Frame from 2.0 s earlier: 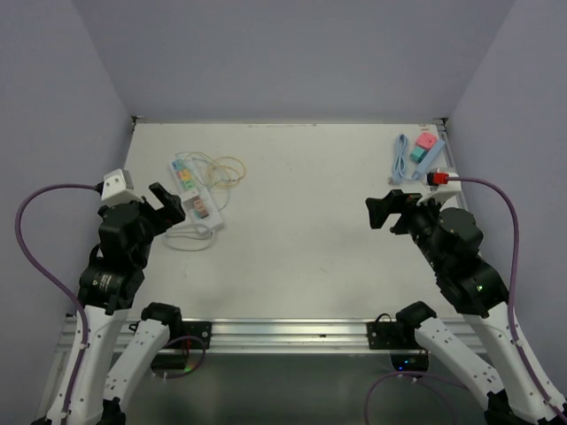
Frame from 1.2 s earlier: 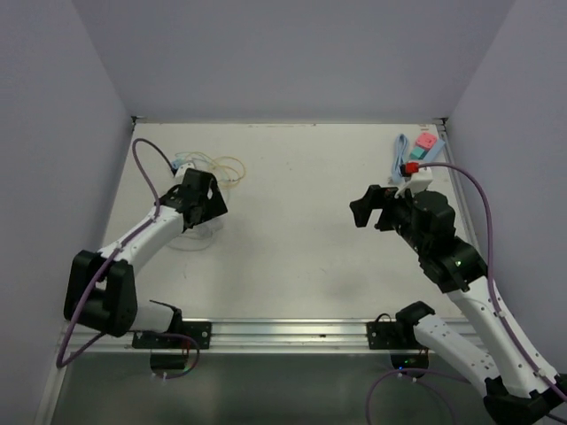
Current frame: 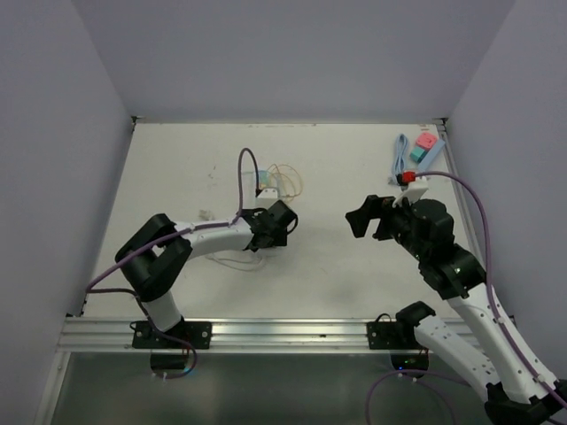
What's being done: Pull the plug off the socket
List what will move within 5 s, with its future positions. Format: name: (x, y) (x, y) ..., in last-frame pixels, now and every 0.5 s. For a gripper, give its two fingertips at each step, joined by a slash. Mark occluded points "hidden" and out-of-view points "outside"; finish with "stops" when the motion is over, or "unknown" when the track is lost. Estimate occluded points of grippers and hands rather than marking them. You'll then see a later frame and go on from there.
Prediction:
white power strip: (263, 214) (272, 216) (280, 218) (280, 218) (278, 217) (277, 217) (275, 216) (285, 213) (300, 206) (304, 207) (306, 210)
pinkish-brown plug: hidden hidden (277, 237) (277, 237) (276, 237) (270, 234) (268, 233) (275, 233) (261, 227) (226, 203) (214, 201)
white cube adapter: hidden hidden hidden hidden hidden (268, 219) (265, 218) (274, 218) (288, 212) (293, 214) (295, 217)
green plug: hidden hidden hidden hidden hidden (270, 207) (267, 205) (276, 206) (293, 198) (298, 200) (299, 203)
yellow plug with cable: (262, 188) hidden hidden hidden (275, 193) (270, 195) (267, 194) (276, 192) (292, 185) (297, 188) (298, 190)
light teal plug with cable: (262, 178) hidden hidden hidden (274, 182) (271, 183) (267, 182) (276, 181) (292, 175) (296, 176) (297, 179)
robot's left gripper: (253, 237)/(278, 237) (266, 231)/(297, 230) (260, 226)/(287, 225) (270, 233)/(288, 232) (273, 234)/(280, 233) (266, 234)/(272, 233) (264, 233)/(269, 231) (273, 233)/(277, 231) (259, 228)/(263, 226) (222, 202)/(225, 198) (205, 205)/(221, 189)
robot's right gripper: (347, 214)/(377, 210) (336, 231)/(361, 233) (307, 239)/(327, 246) (295, 234)/(313, 240) (288, 237)/(304, 242) (275, 237)/(291, 242) (277, 235)/(283, 237) (290, 232)/(297, 234) (307, 223)/(314, 225) (311, 225)/(318, 227) (313, 227)/(320, 229)

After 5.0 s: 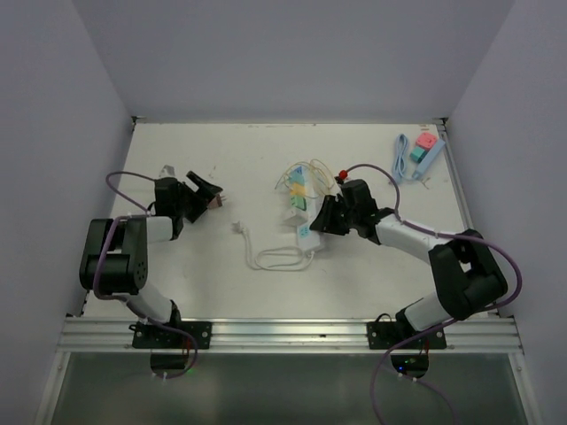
white power strip: (306, 210) (309, 212) (309, 212) (309, 214) (309, 214) (311, 214) (321, 207) (321, 207) (319, 210) (318, 212) (314, 214)
white cube adapter: (295, 217) (298, 220) (298, 221) (298, 223) (297, 223) (285, 223) (258, 217) (241, 211) (228, 207) hidden (221, 203)
green plug: (299, 203) (300, 205) (301, 206) (302, 208) (302, 208) (304, 207) (314, 201) (315, 201) (311, 204) (309, 206) (307, 209)
yellow plug with cable: (298, 190) (299, 192) (300, 194) (301, 195) (301, 195) (303, 194) (315, 188) (315, 188) (310, 191) (308, 192) (307, 194)
light teal plug with cable: (297, 179) (297, 181) (298, 182) (299, 183) (299, 183) (302, 183) (314, 176) (314, 176) (310, 179) (307, 181) (305, 183)
robot's left gripper: (206, 205)/(220, 189) (247, 202)/(271, 208) (279, 212)/(304, 216) (282, 225)/(306, 217) (292, 224)/(304, 219) (285, 228)/(298, 221) (255, 221)/(267, 212) (216, 210)/(229, 201) (205, 210)/(229, 197) (243, 207)/(269, 201) (292, 211)/(314, 207)
robot's right gripper: (313, 227)/(320, 229) (316, 230)/(324, 230) (317, 230)/(325, 231) (317, 232)/(324, 233) (317, 233)/(324, 234) (317, 235)/(324, 237) (328, 225)/(336, 227) (326, 227)/(334, 228) (324, 230)/(332, 231) (323, 230)/(331, 232) (320, 232)/(327, 233)

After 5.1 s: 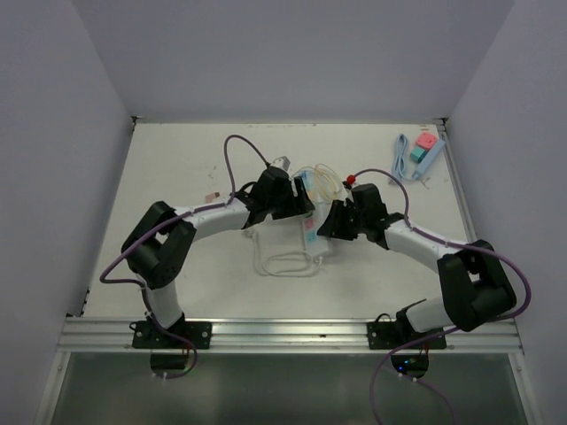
white power strip: (314, 214) (312, 216) (312, 217) (311, 219) (310, 222) (319, 216) (320, 215) (320, 215) (320, 220) (318, 223) (316, 226)
green plug: (307, 210) (306, 211) (304, 212) (304, 213) (302, 217) (279, 214) (252, 217) (228, 222) (226, 223) hidden hidden
yellow plug with cable: (307, 195) (305, 196) (304, 198) (304, 199) (302, 203) (311, 198) (312, 196) (311, 197) (311, 201) (309, 206) (307, 212)
light teal plug with cable: (305, 183) (304, 184) (303, 185) (303, 187) (301, 190) (310, 185) (313, 184) (311, 184) (309, 189) (307, 192) (305, 196)
robot's left gripper: (294, 212)/(314, 207) (303, 210)/(309, 208) (302, 213)/(308, 211) (301, 213)/(307, 212) (299, 215)/(305, 214) (277, 215)/(282, 213) (233, 218)/(238, 214) (216, 224)/(231, 211) (228, 212)/(245, 202) (279, 220)/(297, 214) (297, 216)/(313, 211)

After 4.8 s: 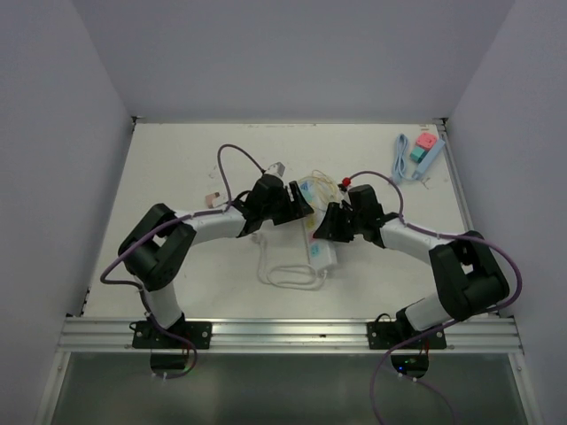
white power strip: (316, 225) (316, 229) (315, 232) (311, 238) (310, 240) (316, 238) (320, 238) (321, 239) (322, 239) (322, 239) (319, 243)
white cube adapter: (221, 203) (221, 203) (221, 203) (221, 203) (221, 203) hidden hidden (218, 203) (211, 203) hidden (208, 205)
yellow plug with cable: (307, 210) (306, 215) (304, 218) (300, 224) (300, 225) (293, 215) (260, 205) (243, 196) (248, 199) (249, 199) hidden
light teal plug with cable: (306, 195) (305, 199) (303, 202) (301, 209) (303, 210) (307, 209) (308, 207) (308, 209) (307, 210) (307, 210) (304, 215)
robot's left gripper: (295, 215)/(312, 210) (301, 212)/(310, 209) (301, 214)/(309, 212) (298, 220)/(305, 217) (299, 221)/(306, 219) (291, 213)/(297, 210) (256, 204)/(262, 200) (237, 191)/(244, 188) (230, 192)/(251, 181) (262, 208)/(282, 201) (291, 216)/(310, 211)

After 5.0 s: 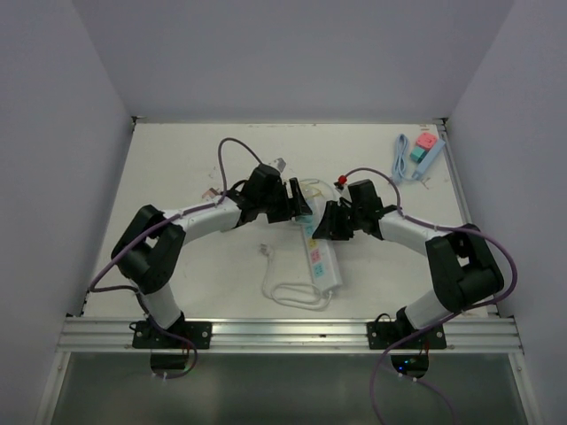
white power strip: (319, 243) (318, 245) (317, 245) (320, 240) (321, 243) (323, 243) (335, 244) (343, 249) (355, 247) (368, 245) (369, 245)
light teal plug with cable: (304, 215) (302, 217) (300, 219) (281, 203) (261, 167) (231, 174) (234, 188) stops
robot's left gripper: (292, 217)/(311, 212) (300, 217)/(307, 215) (298, 218)/(304, 215) (278, 202)/(283, 198) (256, 166)/(261, 162) (226, 175)/(232, 171) (204, 169)/(229, 157) (183, 179)/(213, 172) (181, 198)/(210, 193) stops
robot's right gripper: (314, 237)/(321, 238) (314, 239)/(321, 240) (315, 240)/(322, 241) (317, 235)/(323, 237) (317, 238)/(324, 239) (320, 238)/(327, 239) (333, 237)/(340, 240) (339, 243)/(346, 246) (353, 238)/(361, 241) (366, 228)/(384, 238) (334, 220)/(359, 221)

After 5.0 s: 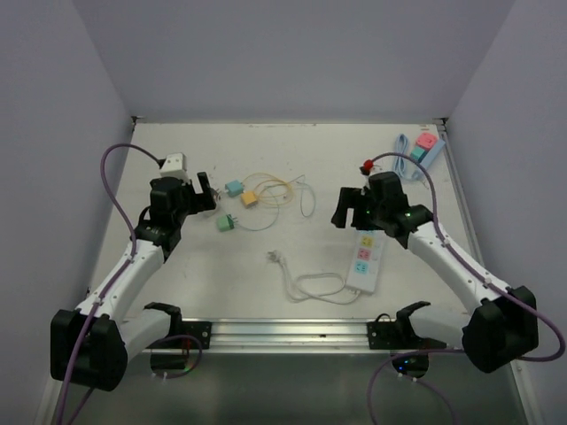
white power strip: (369, 245) (369, 245) (370, 245) (384, 242) (406, 230) (411, 228) stops
blue power strip with pink and teal plugs: (426, 156) (426, 156) (426, 156) (426, 156) (426, 156) (426, 156) (426, 156) (421, 154) (391, 159) (327, 189) (330, 221)
robot's left gripper: (182, 195)/(212, 191) (178, 195)/(209, 190) (177, 195)/(207, 190) (176, 194)/(207, 190) (178, 193)/(209, 189) (184, 192)/(216, 189) (186, 195)/(217, 192) (186, 197)/(217, 194) (186, 196)/(217, 194) (191, 197)/(222, 195) (229, 199)/(255, 197)
robot's right gripper: (333, 220)/(359, 221) (272, 263)/(293, 251) (289, 269)/(291, 267) (348, 250)/(349, 250) (363, 224)/(382, 228) (402, 176)/(419, 189) (415, 155)/(431, 169) (415, 168)/(420, 172) (380, 160)/(386, 164) (326, 204)/(333, 205) (331, 244)/(338, 245)

